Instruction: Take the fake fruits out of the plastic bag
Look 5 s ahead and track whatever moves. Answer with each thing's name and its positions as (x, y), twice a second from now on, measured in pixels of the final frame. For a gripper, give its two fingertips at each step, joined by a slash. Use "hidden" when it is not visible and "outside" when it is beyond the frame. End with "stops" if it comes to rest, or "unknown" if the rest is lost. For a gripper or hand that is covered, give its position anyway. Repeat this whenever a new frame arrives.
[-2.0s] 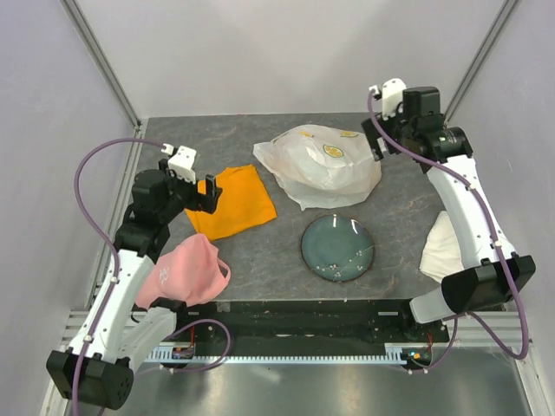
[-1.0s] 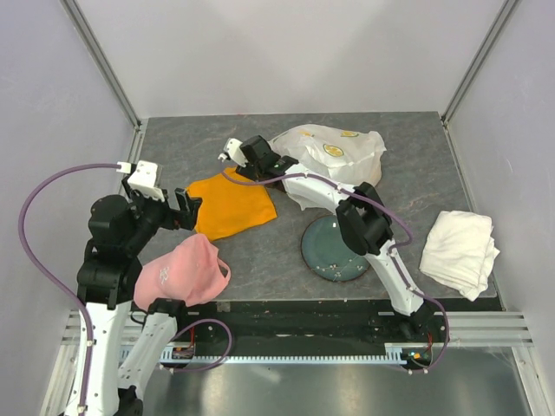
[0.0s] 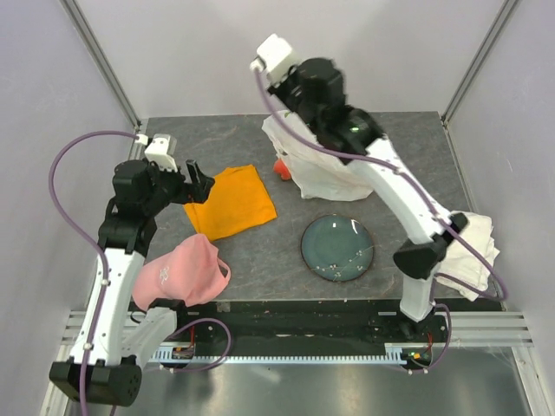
white plastic bag: (327, 158) (329, 158) (329, 156) (330, 155) (339, 155) (344, 154) (346, 155) (344, 159) (336, 159) stops
fake peach: (284, 169) hidden (287, 171) (288, 171) (295, 172) (296, 172) (290, 170) (284, 174) (311, 231) (316, 242) (320, 251)
robot's left gripper: (185, 176)/(212, 179) (204, 184)/(227, 182) (196, 186)/(219, 184) (190, 191)/(213, 187) (190, 195)/(213, 191) (193, 195)/(215, 191) (194, 194)/(216, 190) (195, 194)/(217, 190) (199, 198)/(219, 194) (204, 204)/(223, 200) (207, 199)/(226, 194)
robot's right gripper: (284, 77)/(284, 77) (273, 163)/(282, 148) (262, 187)/(268, 170) (273, 178)/(279, 161) (291, 179)/(298, 159) (299, 181)/(307, 158) (301, 174)/(304, 167) (289, 175)/(293, 166) (322, 246)/(324, 238) (322, 252)/(329, 236) (285, 166)/(300, 142)

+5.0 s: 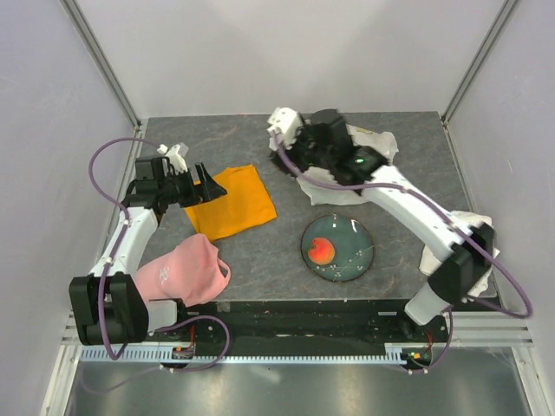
white plastic bag: (336, 159) (337, 159) (338, 159) (323, 163) (272, 186) (260, 218) stops
fake red bell pepper: hidden hidden hidden hidden (213, 143) (151, 145) (148, 145) (148, 145) (148, 145) (152, 143) (194, 156)
robot's left gripper: (206, 196)/(225, 191) (202, 191)/(222, 189) (201, 198)/(221, 196) (199, 198)/(219, 195) (199, 197)/(219, 193) (170, 165)/(196, 163) (157, 135)/(184, 130) (144, 132)/(169, 128) (138, 145)/(162, 140) (146, 144)/(157, 142) (170, 126)/(180, 125)
robot's right gripper: (276, 165)/(290, 142) (276, 177)/(283, 161) (294, 182)/(298, 167) (273, 158)/(273, 158) (269, 86)/(269, 86) (281, 184)/(281, 184) (269, 193)/(284, 169) (269, 193)/(286, 168) (279, 182)/(298, 163) (281, 182)/(300, 165) (302, 158)/(327, 144)

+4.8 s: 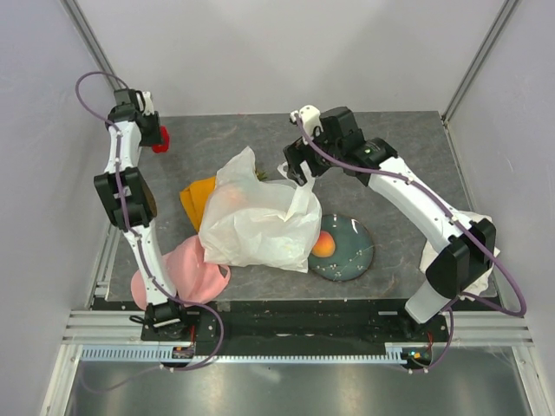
fake red bell pepper: (159, 140) (270, 193) (338, 223) (346, 225) (341, 225) (336, 227) (333, 228) stops
robot's left gripper: (155, 143)/(163, 142) (276, 155)/(282, 164) (330, 227)/(334, 237) (334, 221)/(335, 231) (331, 221)/(327, 231) (329, 218)/(326, 229) (330, 214)/(326, 236) (331, 156)/(338, 189) (244, 124)/(267, 138) (241, 150)/(262, 159) (243, 153)/(243, 153)
robot's right gripper: (289, 175)/(310, 158) (341, 124)/(371, 116) (401, 119)/(437, 120) (391, 124)/(426, 123) (385, 132)/(418, 131) (383, 135)/(415, 134) (381, 136)/(412, 136) (368, 132)/(395, 133) (294, 168)/(317, 166) (290, 178)/(313, 176) (294, 172)/(295, 172)

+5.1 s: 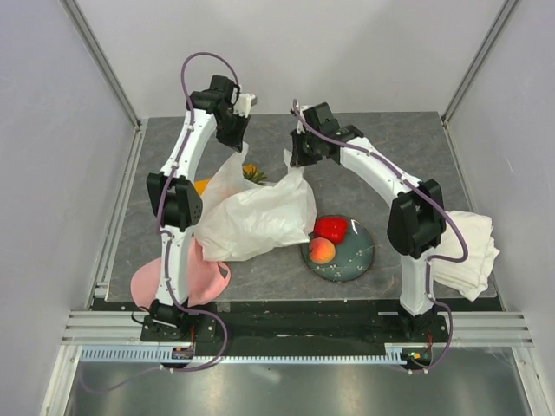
white plastic bag: (255, 211) (257, 136) (260, 147) (262, 167) (262, 166) (263, 163) (265, 161) (264, 160) stops
fake pineapple: (243, 190) (258, 127) (260, 146) (260, 169) (261, 169) (263, 168) (264, 168) (261, 165) (259, 140) (323, 210) (371, 253)
robot's left gripper: (241, 150)/(241, 150) (229, 73)/(229, 73) (229, 175)/(229, 175) (213, 180)/(231, 192) (239, 187)/(255, 209) (253, 196)/(254, 199) (244, 174)/(244, 174) (239, 176)/(239, 176) (233, 185)/(233, 185) (233, 182)/(233, 182) (232, 180)/(232, 180)
robot's right gripper: (292, 164)/(292, 164) (283, 90)/(283, 90) (300, 173)/(304, 170) (283, 158)/(290, 151) (274, 188)/(280, 185) (271, 173)/(287, 170) (275, 175)/(285, 173) (279, 165)/(279, 165) (279, 137)/(279, 137) (345, 193)/(345, 193) (387, 241)/(387, 241)

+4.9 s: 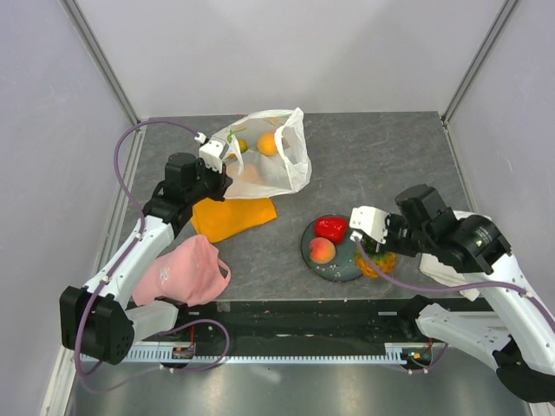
white plastic bag: (263, 157) (263, 157) (262, 157) (262, 158) (263, 159) (254, 169) (247, 189) (250, 212) (246, 204) (243, 200) (243, 196)
fake pineapple: (375, 257) (361, 240) (358, 235) (358, 236) (357, 237) (357, 236) (357, 236) (357, 236) (357, 236) hidden hidden
fake orange: (269, 144) (269, 144) (269, 144) (269, 144) (268, 144) (262, 154) (259, 161) hidden hidden hidden hidden
robot's left gripper: (231, 180)/(231, 180) (230, 180)/(230, 180) (228, 179)/(228, 179) (229, 182)/(229, 182) (230, 188)/(230, 188) (218, 196)/(218, 196) (207, 218)/(207, 218) (186, 208)/(203, 217) (197, 197)/(203, 196) (202, 196)/(208, 194) (210, 200)/(210, 200)
robot's right gripper: (386, 237)/(386, 237) (378, 231)/(378, 231) (374, 217)/(374, 217) (374, 232)/(377, 220) (351, 179)/(365, 152) (278, 183)/(289, 168) (278, 179)/(291, 163) (248, 212)/(258, 198) (227, 204)/(243, 192) (218, 210)/(238, 203) (218, 208)/(228, 205)

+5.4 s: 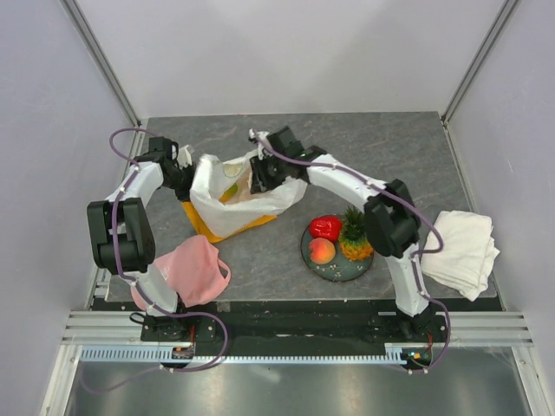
white plastic bag: (244, 194) (240, 192) (244, 198) (246, 205) (248, 203) (251, 201) (252, 196) (251, 203) (251, 203) (254, 205) (256, 206)
fake green-yellow mango: (227, 193) (227, 191) (227, 193) hidden hidden (232, 199) (232, 201) hidden hidden hidden (233, 205)
robot's left gripper: (209, 200)/(209, 200) (209, 200)/(209, 200) (209, 203)/(209, 203) (209, 221)/(209, 221) (209, 222)/(209, 222) (208, 219)/(208, 219) (207, 208)/(207, 208) (177, 163)/(203, 168) (199, 188)/(218, 198) (209, 192)/(228, 201) (215, 204)/(233, 212)
robot's right gripper: (251, 193)/(256, 191) (258, 182)/(267, 169) (233, 199)/(237, 195) (221, 208)/(235, 202) (223, 218)/(230, 216) (252, 185)/(254, 184) (252, 198)/(257, 187) (227, 241)/(232, 227) (233, 222)/(242, 204) (242, 209)/(254, 194) (244, 189)/(258, 178)

